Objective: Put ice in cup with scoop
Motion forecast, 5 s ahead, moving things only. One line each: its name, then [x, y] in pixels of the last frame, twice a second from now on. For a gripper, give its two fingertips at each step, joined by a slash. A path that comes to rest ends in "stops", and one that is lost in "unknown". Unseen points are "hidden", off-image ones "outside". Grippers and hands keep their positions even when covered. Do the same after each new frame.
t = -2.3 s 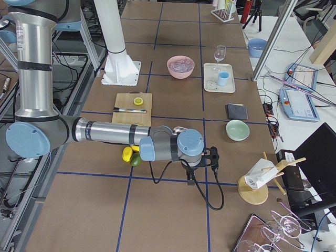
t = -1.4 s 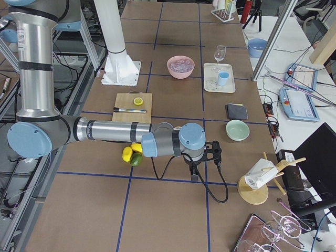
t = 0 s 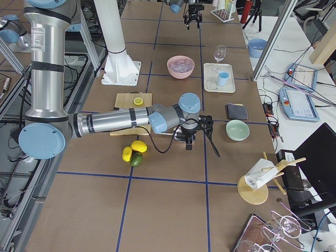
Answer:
metal scoop: [180, 134] [180, 134] [180, 134] [180, 134] [180, 134] [180, 134] [182, 131] [189, 114] [197, 97] [198, 86] [199, 76]
robot's left gripper: [197, 29]/[188, 30] [196, 35]/[186, 36] [196, 37]/[186, 37] stops
robot's right gripper: [189, 132]/[189, 148] [176, 127]/[175, 141] [167, 123]/[165, 136] [165, 127]/[163, 139] [163, 130]/[162, 141] [162, 132]/[162, 140] [162, 134]/[162, 137] [169, 120]/[169, 123] [177, 101]/[178, 104] [182, 96]/[183, 99] [185, 87]/[188, 89]

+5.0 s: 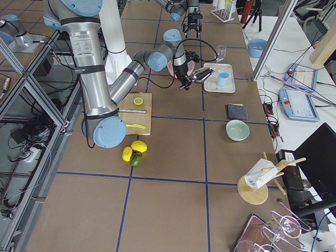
metal scoop: [200, 77] [194, 74] [189, 71] [186, 67] [184, 65] [183, 64] stops
robot's left gripper: [196, 38]/[187, 39] [196, 40]/[186, 40] [195, 44]/[184, 45] [191, 50]/[181, 51] [188, 56]/[177, 57] [185, 59]/[175, 59] stops
robot's right gripper: [185, 88]/[187, 90] [187, 82]/[190, 83] [182, 81]/[185, 81] [181, 75]/[184, 75] [180, 70]/[184, 70] [180, 71]/[183, 70] [178, 71]/[181, 71] [180, 70]/[183, 70] [182, 70]/[185, 70] [184, 64]/[187, 63] [183, 64]/[187, 64]

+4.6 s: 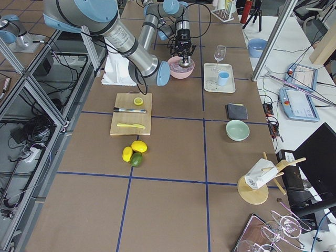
metal scoop: [184, 61] [183, 63] [181, 65] [181, 66] [181, 67] [181, 67] [182, 69] stops
robot's right gripper: [184, 64]/[187, 63] [183, 64]/[186, 64] [182, 66]/[185, 66] [182, 67]/[185, 67] [181, 69]/[184, 69] [182, 73]/[185, 73] [183, 78]/[186, 77] [183, 81]/[186, 80] stops

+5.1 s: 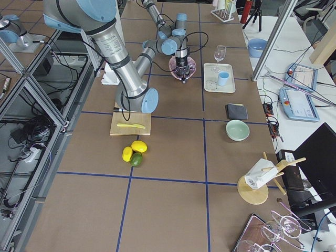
metal scoop: [183, 71] [183, 71] [183, 70] [183, 70] [186, 68] [189, 67] [197, 66] [206, 66] [213, 66] [216, 70] [220, 74]
robot's left gripper: [185, 61]/[174, 61] [185, 61]/[174, 61] [185, 61]/[174, 61] [185, 61]/[174, 61] [185, 61]/[174, 61] [186, 58]/[176, 58] [194, 48]/[183, 49] [205, 33]/[195, 36] [209, 22]/[201, 27] [210, 9]/[204, 15] [206, 2]/[202, 8]
robot's right gripper: [183, 83]/[185, 82] [182, 83]/[185, 83] [182, 83]/[185, 83] [182, 81]/[185, 81] [184, 80]/[187, 80] [186, 77]/[189, 77] [192, 74]/[195, 74] [197, 75]/[200, 76] [204, 78]/[207, 80] [209, 82]/[212, 83] [209, 83]/[211, 85]

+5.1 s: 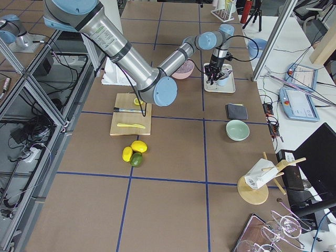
metal scoop: [220, 75] [220, 74] [218, 74] [217, 73] [215, 73] [214, 73] [213, 73] [214, 72] [218, 70] [215, 77] [205, 95]
robot's right gripper: [208, 83]/[211, 84] [206, 80]/[208, 82] [205, 78]/[208, 80] [204, 77]/[206, 78] [204, 75]/[206, 77] [203, 74]/[205, 76] [201, 74]/[203, 75] [199, 73]/[201, 74] [202, 69]/[204, 70] [200, 80]/[202, 82] [190, 98]/[191, 100]

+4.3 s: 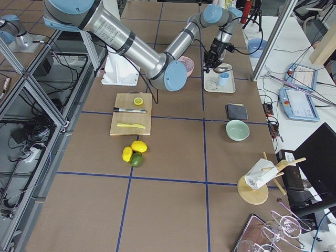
metal scoop: [219, 69] [209, 87] [199, 105] [189, 123] [184, 125] [179, 126] [176, 127] [175, 127] [175, 127] [175, 128] hidden
robot's right gripper: [204, 72]/[206, 73] [195, 90]/[196, 93] [180, 110]/[181, 112] [169, 124]/[168, 126] [163, 125]/[162, 128] [158, 125]/[158, 127] [157, 126]/[157, 128] [157, 125]/[157, 128] [160, 117]/[159, 127] [175, 111]/[175, 124] [181, 130]/[185, 146]

